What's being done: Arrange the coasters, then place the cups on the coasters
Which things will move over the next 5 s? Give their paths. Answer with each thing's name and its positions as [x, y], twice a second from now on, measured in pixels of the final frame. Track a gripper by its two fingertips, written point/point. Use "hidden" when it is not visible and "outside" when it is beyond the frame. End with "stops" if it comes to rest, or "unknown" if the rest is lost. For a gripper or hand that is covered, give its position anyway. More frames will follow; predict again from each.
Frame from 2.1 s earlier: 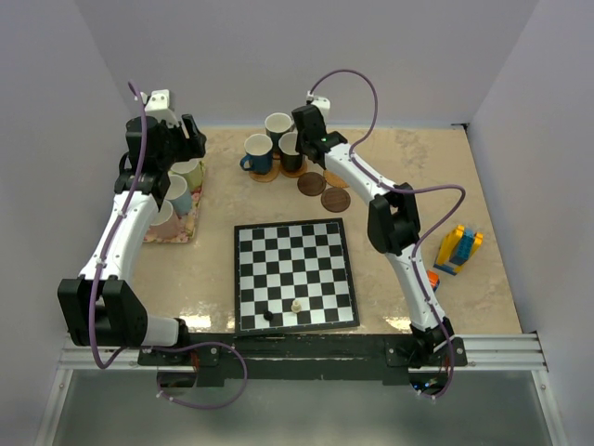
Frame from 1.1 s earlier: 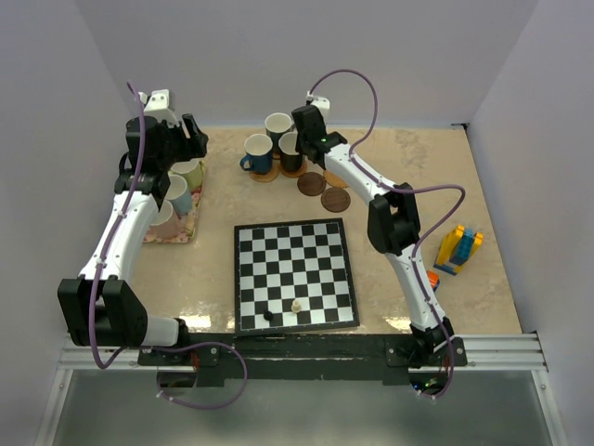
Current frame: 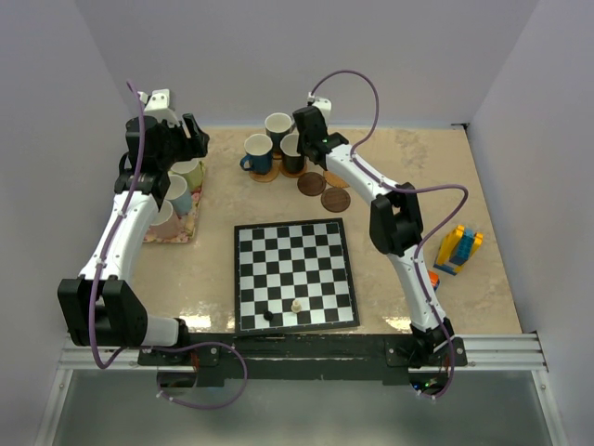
robot's right gripper: [308, 145]/[309, 145] [305, 140]/[311, 141] [304, 125]/[324, 130] [320, 114]/[338, 122] [308, 116]/[329, 125] [305, 129]/[325, 137] [304, 129]/[324, 138] [305, 130]/[324, 138] [306, 131]/[325, 138] [308, 131]/[325, 138] [303, 129]/[325, 138]

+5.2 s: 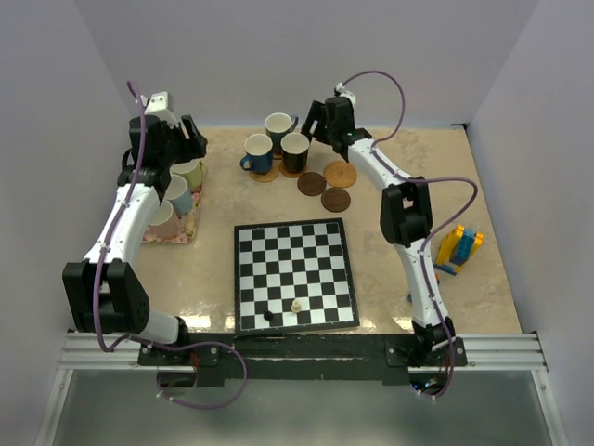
light green mug: [187, 169] [187, 169] [187, 169] [187, 169] [187, 167] [186, 164] [185, 158] [200, 145] [246, 174] [273, 191] [287, 195]
robot's left gripper: [184, 144]/[205, 140] [139, 176]/[158, 164] [153, 176]/[170, 166] [163, 155]/[181, 149] [172, 163]/[182, 160] [173, 162]/[173, 162] [171, 152]/[171, 152] [173, 129]/[173, 129] [238, 169]/[238, 169] [273, 185]/[273, 185] [279, 181]/[279, 181]
robot's right gripper: [303, 127]/[325, 135] [313, 78]/[338, 83] [337, 93]/[362, 94] [351, 96]/[377, 97] [351, 98]/[376, 99] [351, 99]/[376, 101] [354, 94]/[379, 96] [354, 96]/[379, 97] [307, 114]/[330, 101] [288, 173]/[305, 156] [287, 187]/[302, 171]

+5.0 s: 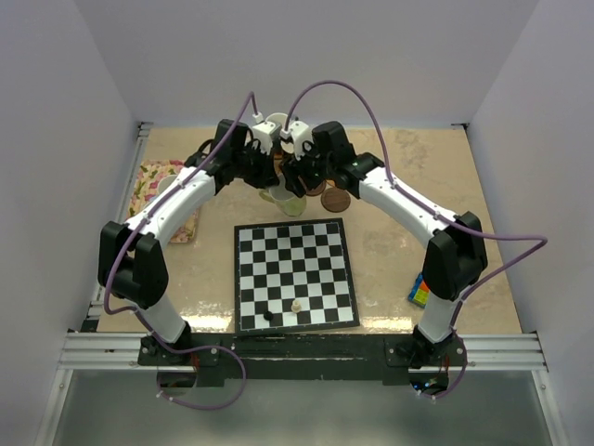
light green mug: [287, 195] [286, 207] [291, 215] [297, 205] [296, 198] [295, 198] [294, 197] [295, 197] [297, 199] [304, 169] [318, 143]
robot's left gripper: [279, 181]/[279, 181] [280, 192]/[280, 192] [279, 196]/[284, 198] [255, 165]/[273, 169] [232, 160]/[252, 160] [227, 163]/[247, 163] [224, 164]/[244, 165] [225, 166]/[245, 168] [225, 169]/[245, 170] [218, 164]/[239, 165] [210, 156]/[232, 155]
robot's right gripper: [287, 187]/[302, 171] [292, 194]/[296, 190] [298, 200]/[299, 199] [309, 194]/[310, 193] [305, 187]/[306, 186] [295, 180]/[310, 173] [296, 172]/[309, 160] [300, 186]/[310, 173] [300, 188]/[301, 185] [303, 172]/[305, 171] [347, 108]/[349, 108]

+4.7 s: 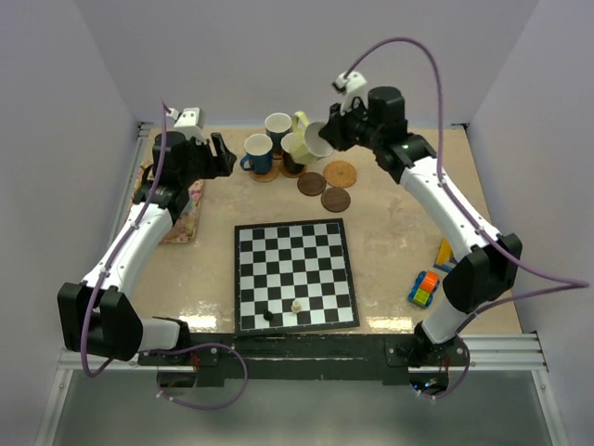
light green mug: [309, 141] [327, 145] [345, 148] [339, 157] stops
robot's right gripper: [322, 132]/[324, 131] [350, 124]/[352, 124] [361, 147]/[363, 148] [353, 157]/[355, 158] [355, 158]/[356, 159] [354, 161]/[355, 162] [356, 162]/[357, 163] [356, 162]/[357, 163] [354, 159]/[358, 162] [349, 152]/[365, 162] [360, 101]/[378, 114]

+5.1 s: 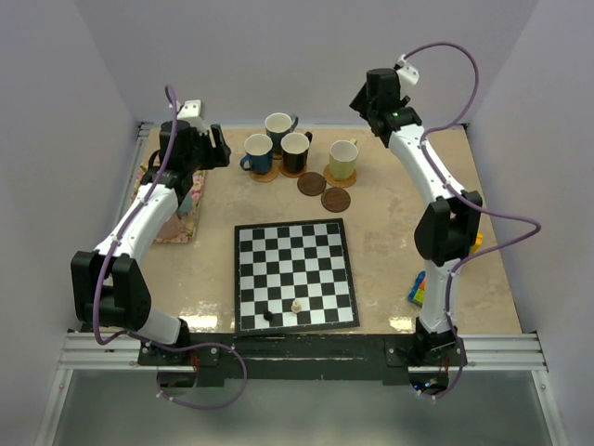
light blue mug: [175, 194] [175, 194] [175, 194] [176, 194] [177, 194] [177, 194] [178, 195] [178, 195] [179, 193] [180, 192] [178, 176]
robot's left gripper: [207, 151]/[229, 150] [201, 155]/[223, 153] [164, 170]/[185, 163] [155, 188]/[176, 180] [158, 193]/[172, 188] [161, 193]/[170, 190] [162, 193]/[169, 191] [162, 193]/[169, 191] [164, 192]/[167, 191] [165, 190]/[167, 190] [164, 183]/[166, 182]
robot's right gripper: [359, 102]/[378, 114] [350, 114]/[369, 122] [351, 108]/[365, 113] [354, 124]/[366, 127] [354, 128]/[367, 130] [353, 136]/[366, 138] [354, 136]/[366, 138] [351, 136]/[369, 139] [343, 134]/[365, 139] [346, 115]/[369, 122] [350, 112]/[373, 120]

